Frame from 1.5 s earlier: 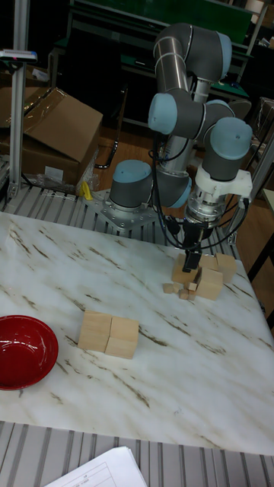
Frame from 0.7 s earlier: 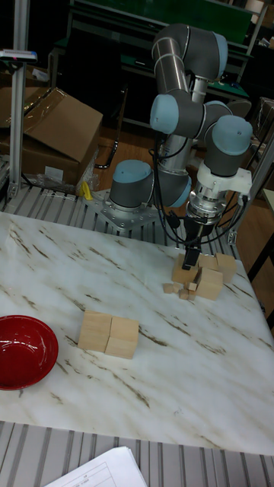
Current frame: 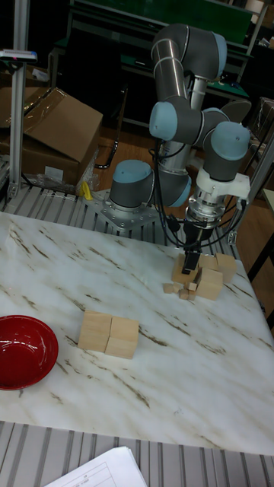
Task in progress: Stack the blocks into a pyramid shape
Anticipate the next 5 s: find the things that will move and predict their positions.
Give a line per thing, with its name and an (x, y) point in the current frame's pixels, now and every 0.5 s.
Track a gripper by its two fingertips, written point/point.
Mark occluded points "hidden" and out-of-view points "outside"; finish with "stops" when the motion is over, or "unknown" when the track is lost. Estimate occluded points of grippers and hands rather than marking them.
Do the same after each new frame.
large wooden cube: (185, 269) (185, 269) (185, 269) (186, 268) (186, 267) (185, 267) (183, 267) (179, 270) (172, 278) (173, 280) (175, 282)
black two-finger gripper: (185, 273)/(187, 258) (184, 274)/(186, 259) (183, 275)/(185, 260) (183, 273)/(186, 260) (183, 270)/(186, 259) (181, 269)/(185, 258) (179, 269)/(183, 258) (175, 272)/(180, 260) (168, 279)/(173, 267) (168, 282)/(174, 270) (169, 283)/(177, 272)

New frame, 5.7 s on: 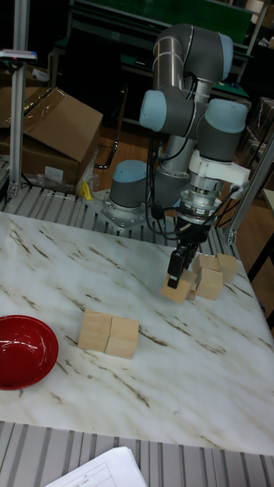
large wooden cube: (178, 286) (173, 292) (168, 298) (163, 303) (159, 303) (161, 307) (163, 310) (165, 313) (162, 320) (159, 327) (156, 330)
black two-finger gripper: (172, 287)/(180, 276) (168, 295)/(174, 282) (164, 303)/(168, 289) (160, 309)/(162, 295) (156, 310)/(159, 295) (157, 313)/(161, 298) (158, 315)/(163, 300) (159, 318)/(164, 303) (157, 327)/(162, 311) (155, 334)/(159, 318) (151, 338)/(155, 322)

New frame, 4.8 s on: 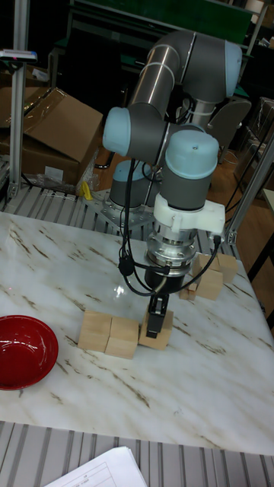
large wooden cube: (156, 329) (154, 333) (153, 336) (152, 340) (151, 342) stops
black two-finger gripper: (151, 337)/(156, 320) (150, 341)/(154, 324) (148, 345)/(153, 328) (148, 349)/(152, 332) (147, 352)/(151, 334) stops

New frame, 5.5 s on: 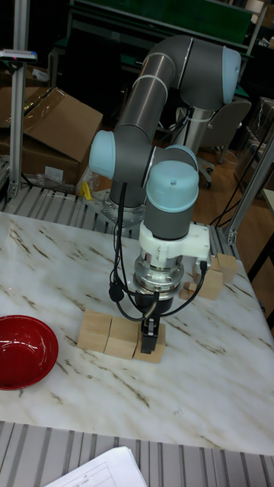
black two-finger gripper: (146, 353)/(150, 335) (146, 351)/(151, 332) (147, 349)/(151, 328) (149, 345)/(154, 323) (158, 329)/(163, 309) (164, 318)/(169, 303) (164, 316)/(169, 306) (165, 313)/(169, 310) (167, 311)/(171, 311) (171, 310)/(174, 310) (184, 305)/(187, 306)

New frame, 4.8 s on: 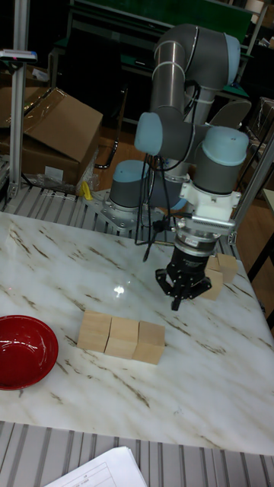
black two-finger gripper: (173, 309)/(176, 310) (200, 299)/(204, 300) (208, 289)/(212, 290) (204, 280)/(207, 281) (200, 271)/(203, 272) (197, 269)/(200, 270) (194, 271)/(197, 272) (194, 272)/(197, 273) (197, 271)/(200, 272) (204, 268)/(207, 269) (213, 261)/(216, 263)

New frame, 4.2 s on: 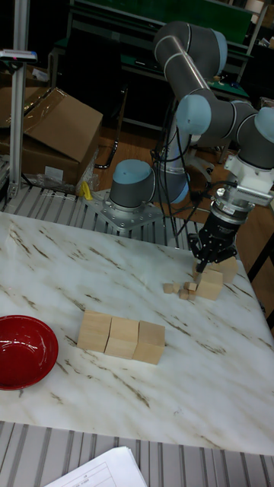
black two-finger gripper: (198, 271)/(201, 272) (207, 265)/(210, 266) (217, 259)/(220, 260) (215, 265)/(218, 266) (212, 271)/(215, 272) (210, 272)/(214, 273) (208, 270)/(215, 272) (205, 268)/(216, 271) (201, 268)/(226, 274) (200, 270)/(232, 278) (200, 274)/(230, 282)

